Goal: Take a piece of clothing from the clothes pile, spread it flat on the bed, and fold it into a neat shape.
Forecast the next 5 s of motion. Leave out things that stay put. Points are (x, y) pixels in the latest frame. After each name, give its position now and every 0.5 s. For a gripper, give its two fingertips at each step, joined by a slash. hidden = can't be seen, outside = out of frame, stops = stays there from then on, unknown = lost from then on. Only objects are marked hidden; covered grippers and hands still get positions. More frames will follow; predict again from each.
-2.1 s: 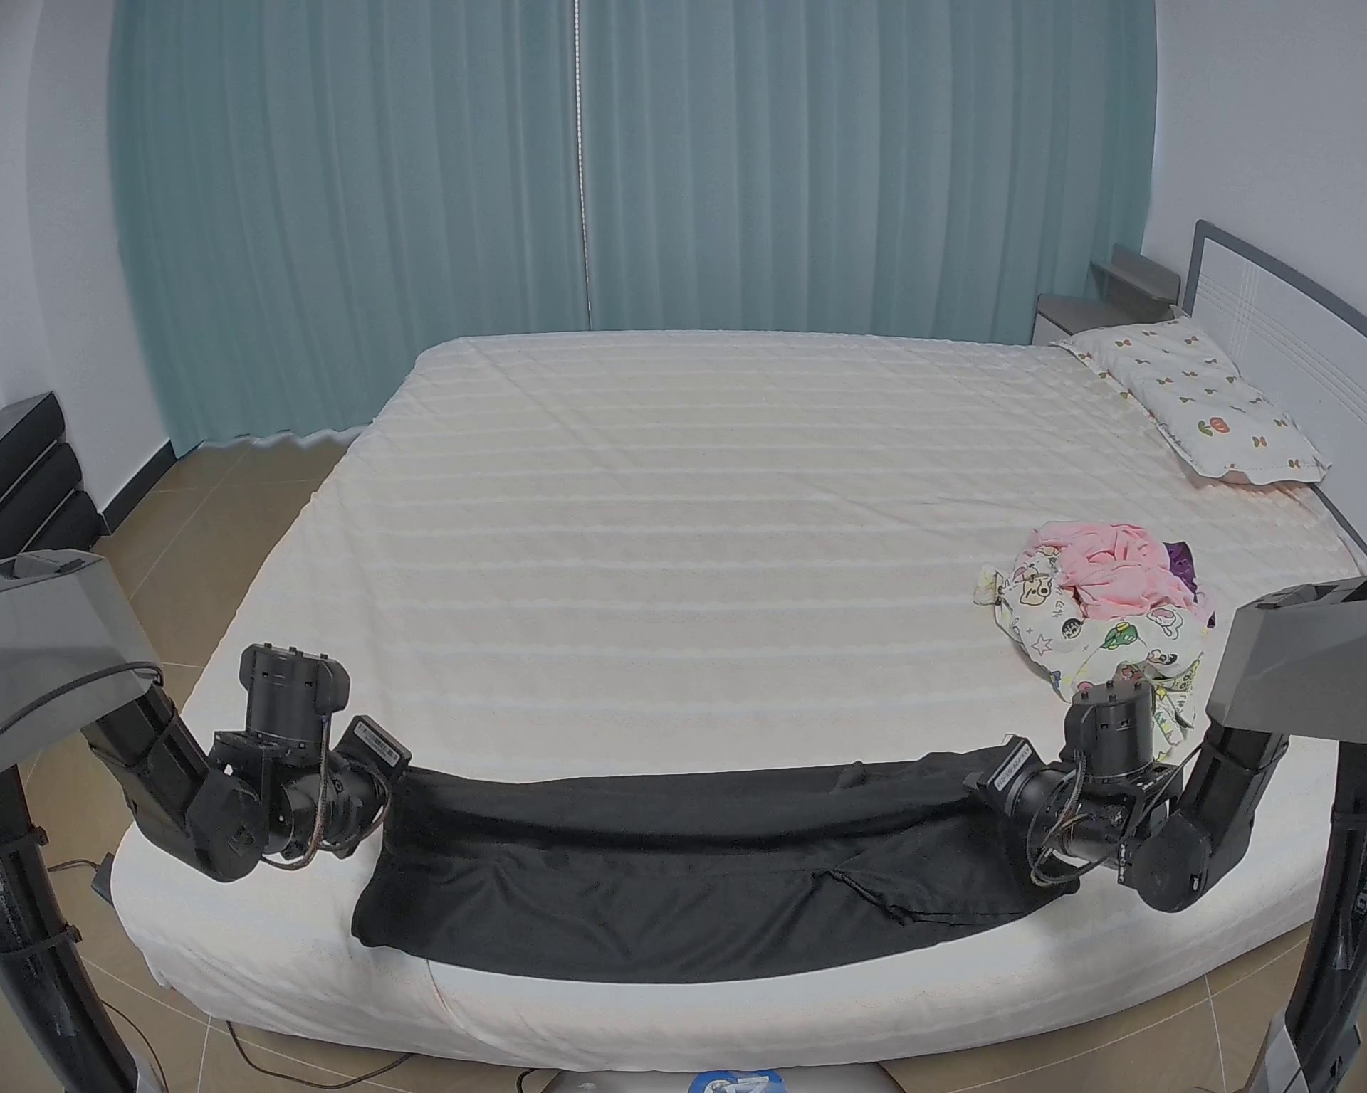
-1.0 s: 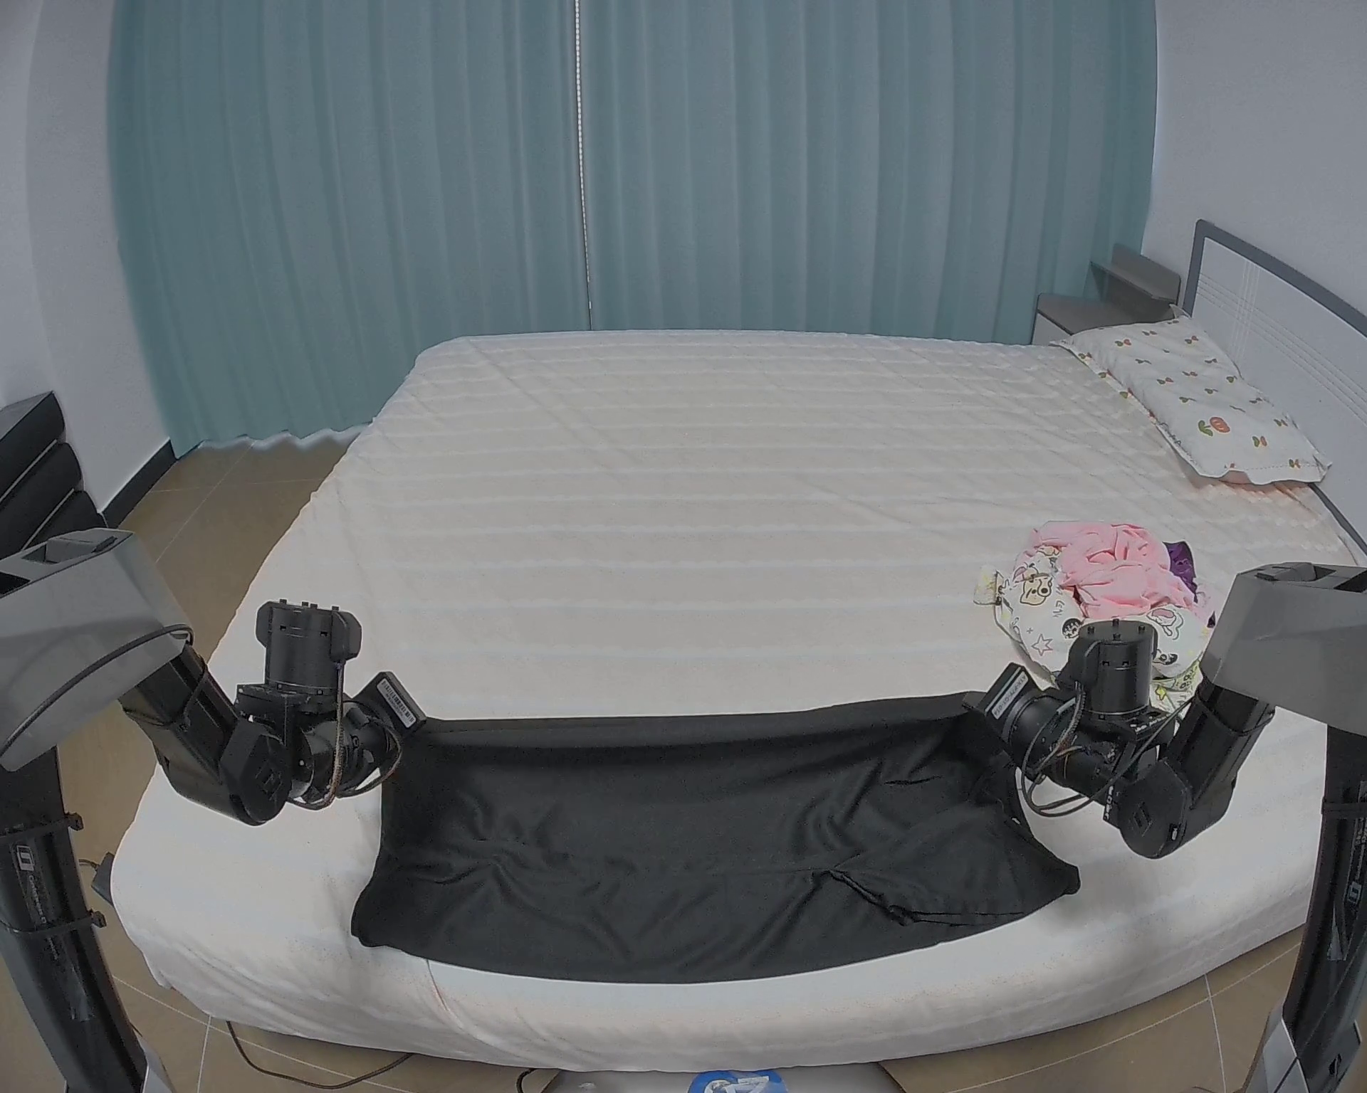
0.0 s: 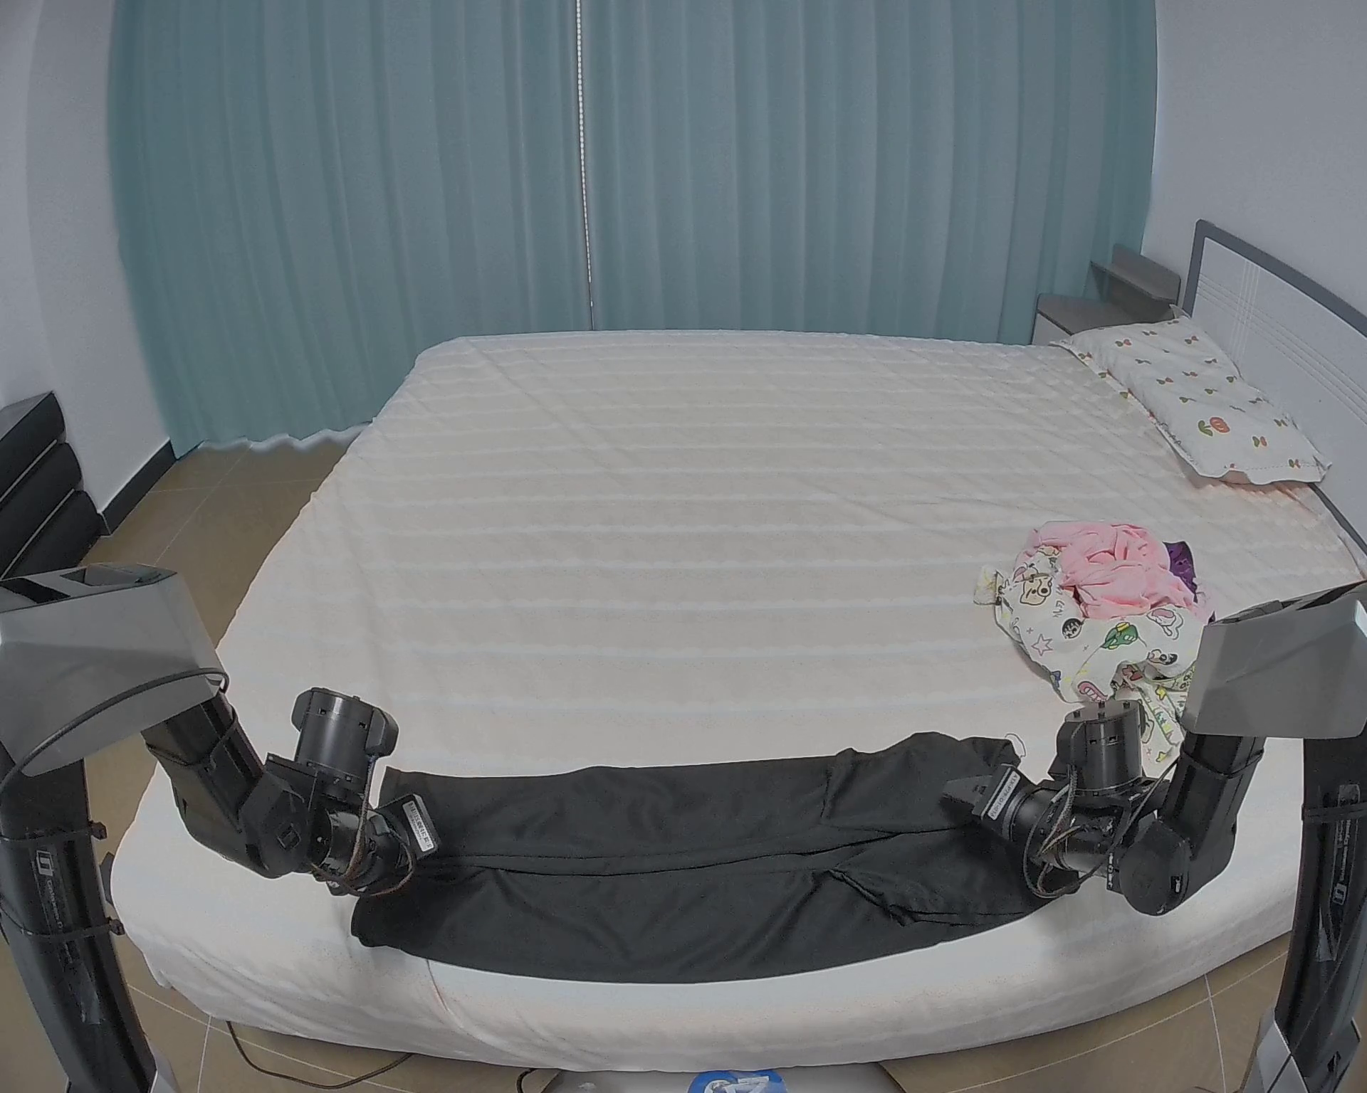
robot's left gripper: (388, 864)/(443, 840) (361, 898)/(439, 852) (335, 902)/(410, 870) (362, 919)/(391, 911) (349, 946)/(354, 945) (312, 961)/(386, 944) (306, 878)/(377, 838) (334, 864)/(410, 845) (365, 864)/(445, 850) (402, 861)/(409, 860) (401, 852)/(408, 850)
robot's right gripper: (948, 778)/(996, 819) (986, 780)/(1036, 838) (999, 810)/(1043, 868) (996, 825)/(1041, 881) (998, 829)/(1043, 886) (1002, 832)/(1047, 889) (1012, 835)/(1056, 893) (1005, 847)/(1050, 903) (1000, 852)/(1047, 907) stops

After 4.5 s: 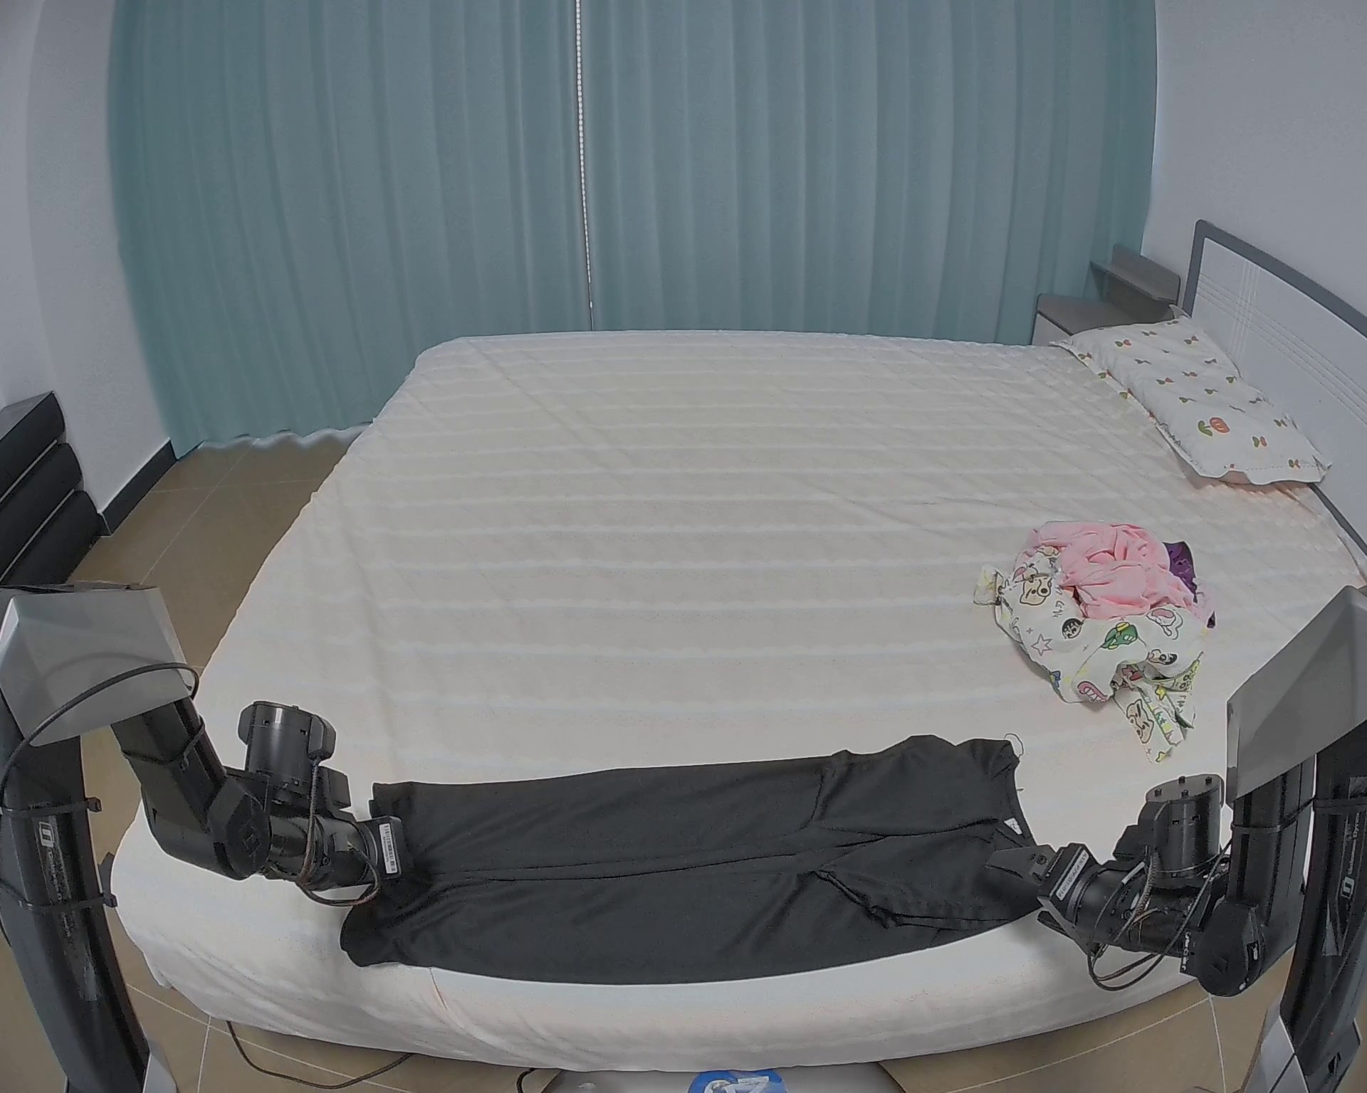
black trousers: (701, 865) (699, 853) (698, 836) (700, 826) (704, 824) (690, 821) (660, 819) (607, 818) (551, 818) (547, 830) (547, 830)
robot's left gripper: (402, 861)/(409, 860) (401, 852)/(408, 850) (402, 838)/(408, 836) (407, 805)/(414, 802) (452, 799)/(459, 795) (482, 776)/(489, 772) (534, 761)/(542, 758) (591, 755)/(600, 751) (640, 745)/(648, 740) (601, 770)/(693, 706) (517, 800)/(599, 722)

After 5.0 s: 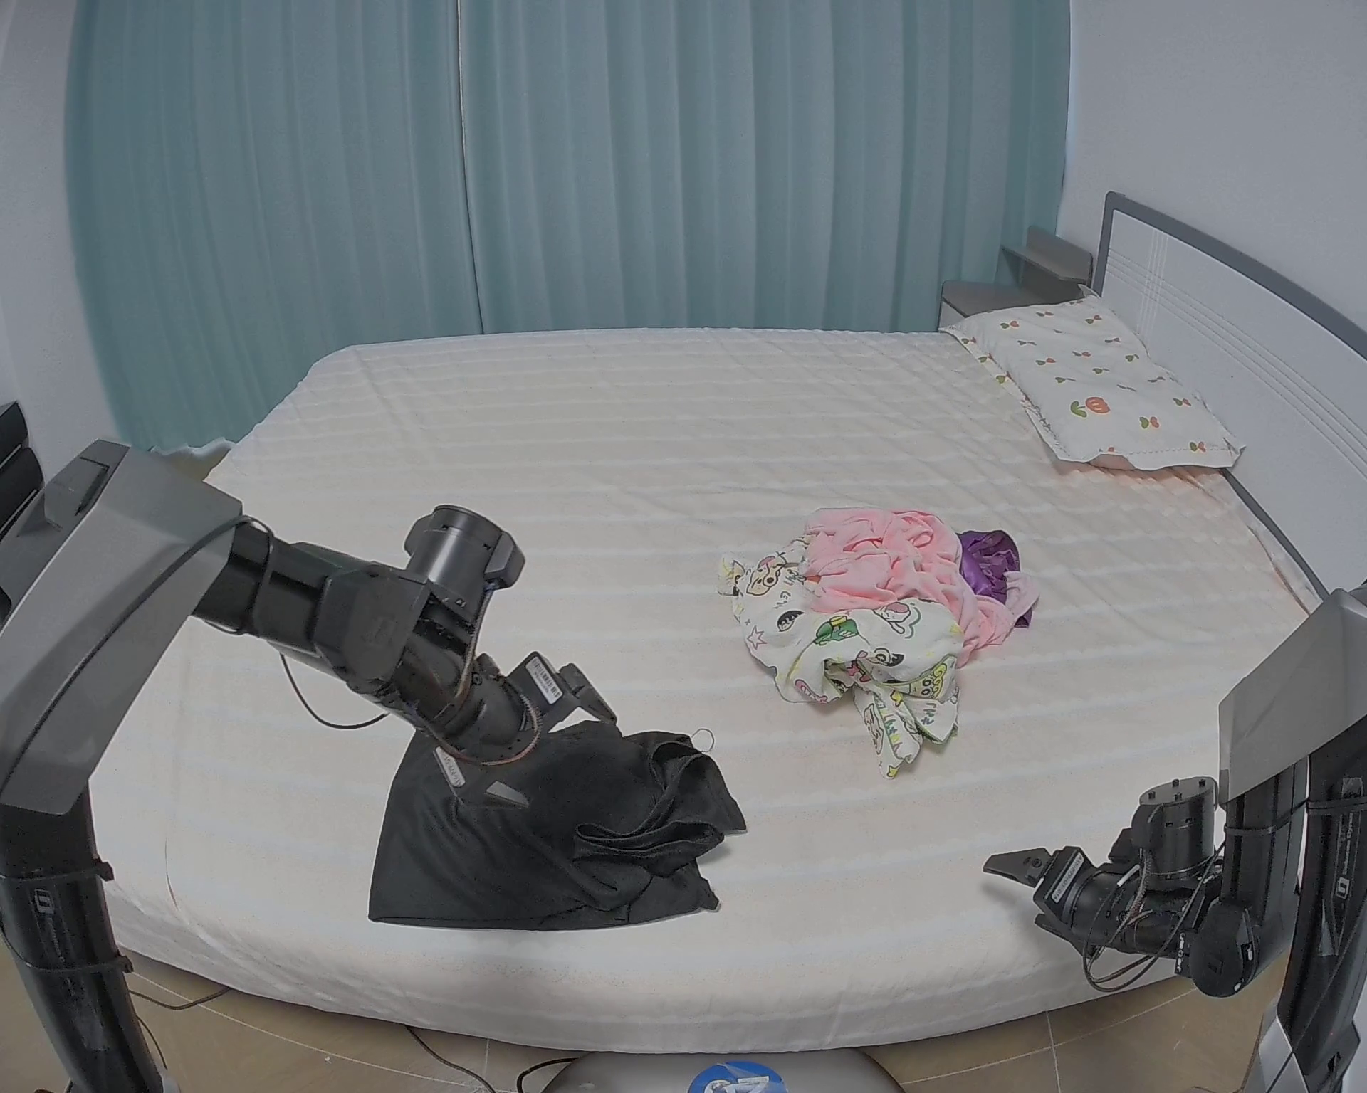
black trousers: (547, 830) (562, 816) (576, 801) (626, 792) (726, 794) (774, 798) (785, 803) (792, 809) (792, 815) stops
robot's left gripper: (517, 800)/(599, 722) (477, 816)/(538, 729) (442, 805)/(495, 716) (409, 805)/(454, 714) stops
robot's right gripper: (992, 861)/(1040, 914) (988, 861)/(1037, 914) (987, 856)/(1040, 905) (953, 804)/(1017, 834) (844, 800)/(928, 822) (821, 774)/(913, 797) (863, 804)/(880, 807) (933, 821)/(937, 822) (945, 835)/(1015, 854) (986, 778)/(1062, 812) (921, 804)/(1005, 825)

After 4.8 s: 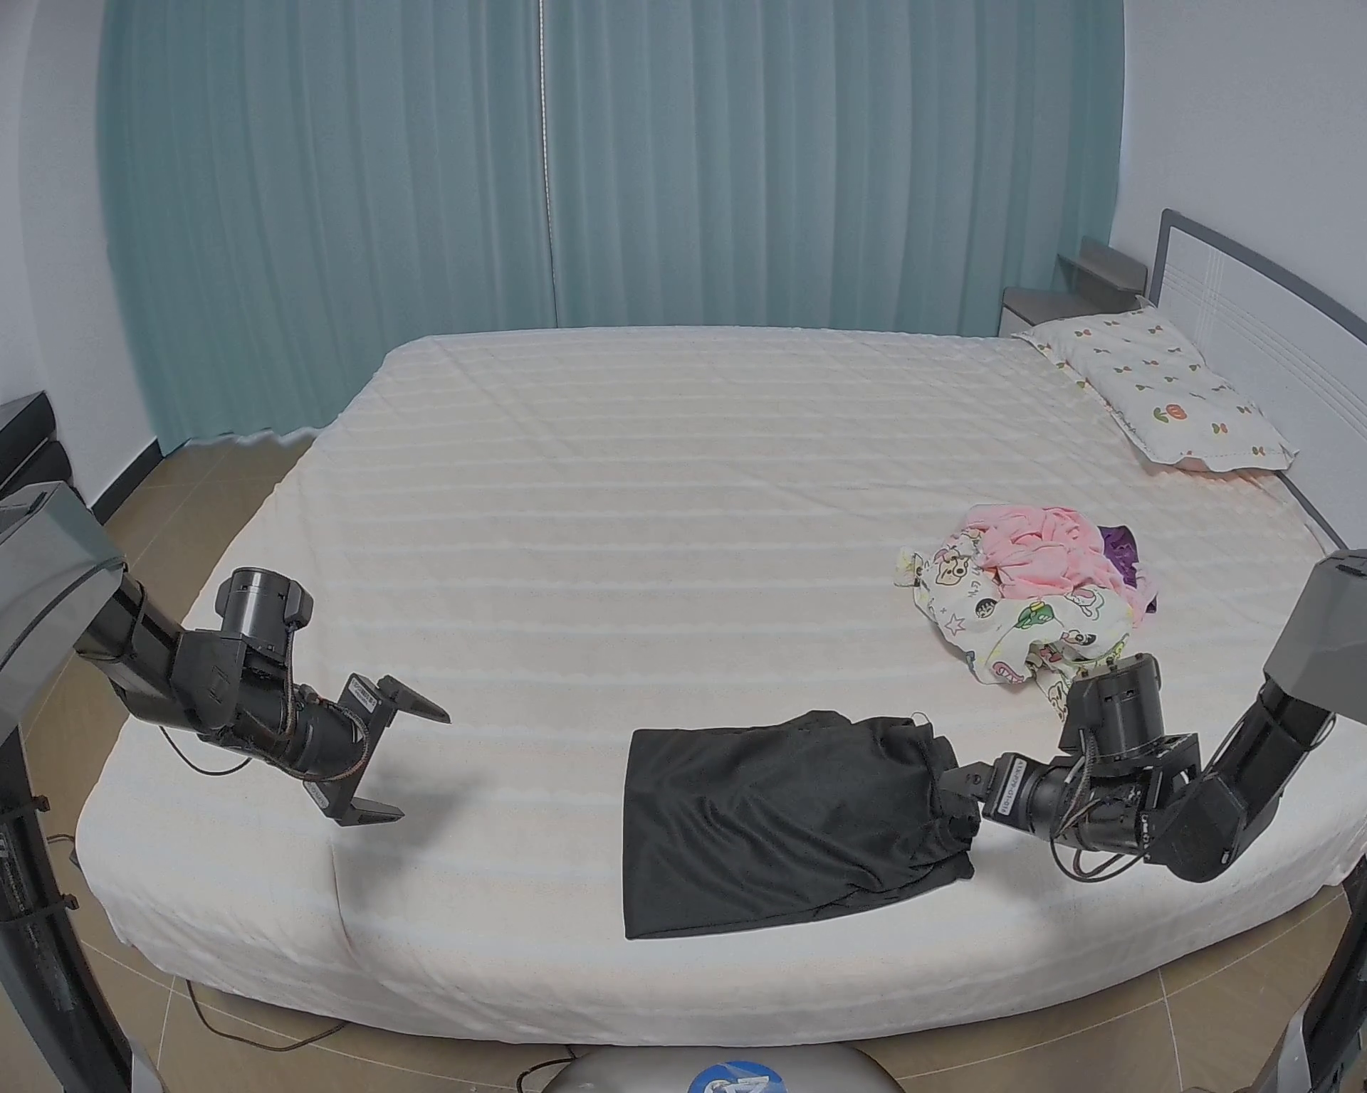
robot's right gripper: (941, 778)/(1022, 807) (953, 842)/(1038, 851) (982, 790)/(1055, 815) (930, 705)/(1001, 736) (906, 721)/(915, 726) (943, 697)/(947, 699) (960, 706)/(963, 708) (951, 700)/(987, 730) (951, 743)/(1013, 785) (974, 838)/(1002, 849) (992, 857)/(1007, 862)

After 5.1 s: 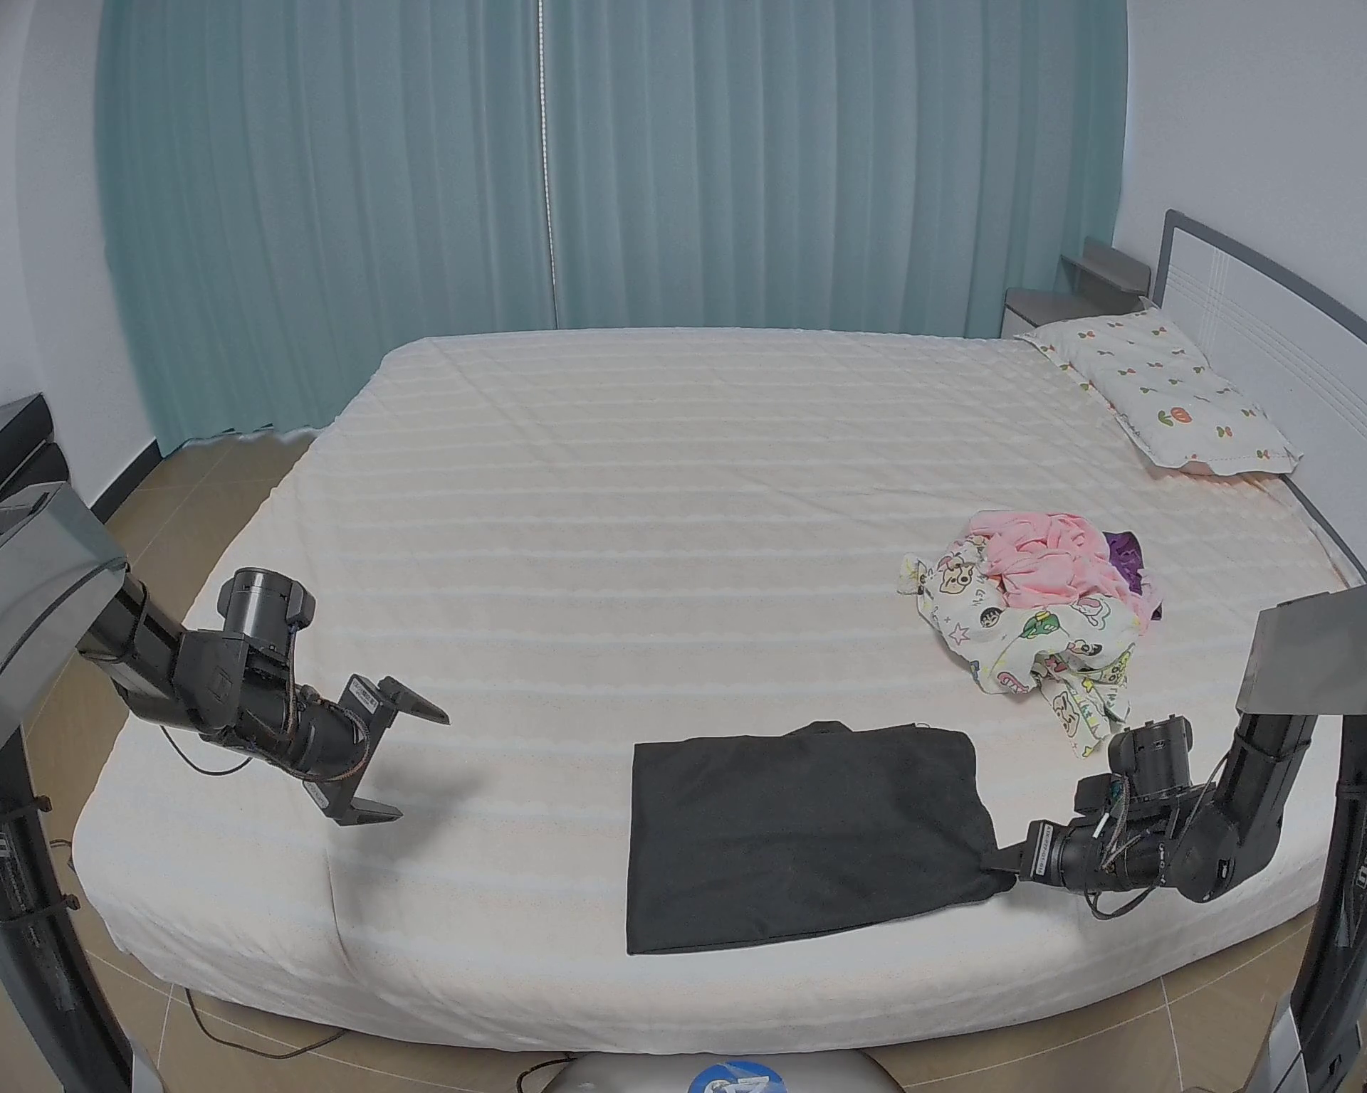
black trousers: (805, 835) (806, 835) (807, 835) (807, 835) (818, 835) (829, 835) (824, 807) (820, 798) (824, 792) (829, 789) (834, 786)
robot's right gripper: (980, 852)/(1018, 863) (946, 801)/(1008, 809) (888, 805)/(940, 805) (890, 807)/(897, 807) (914, 799)/(921, 801) (923, 798)/(929, 800) (928, 786)/(934, 788) (924, 766)/(931, 768) (921, 754)/(928, 756) (926, 751)/(932, 752) (929, 745)/(936, 747)

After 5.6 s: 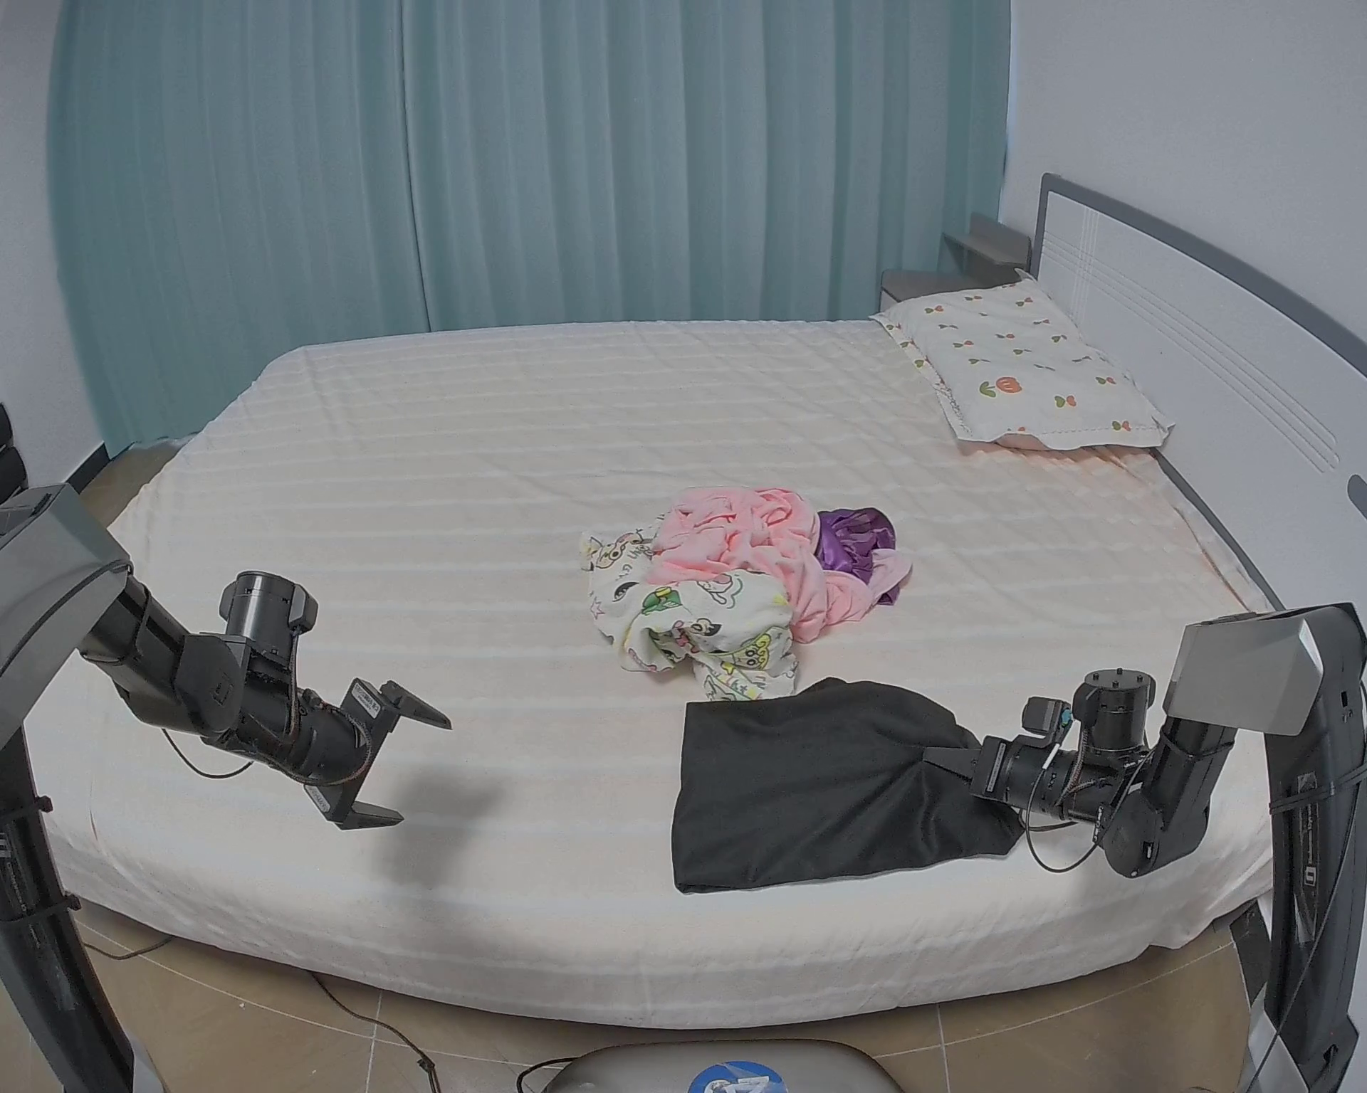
black trousers: (839, 786) (827, 791) (809, 802) (805, 815) (805, 841) (805, 841) (812, 839) stops
robot's right gripper: (934, 745)/(940, 747) (929, 746)/(942, 750) (923, 720)/(975, 737) (940, 726)/(993, 752) (911, 732)/(962, 765) (940, 740)/(943, 742) (977, 725)/(980, 728) (962, 703)/(1003, 740) (990, 798)/(1039, 819) (960, 866)/(1014, 872) (998, 891)/(1001, 892)

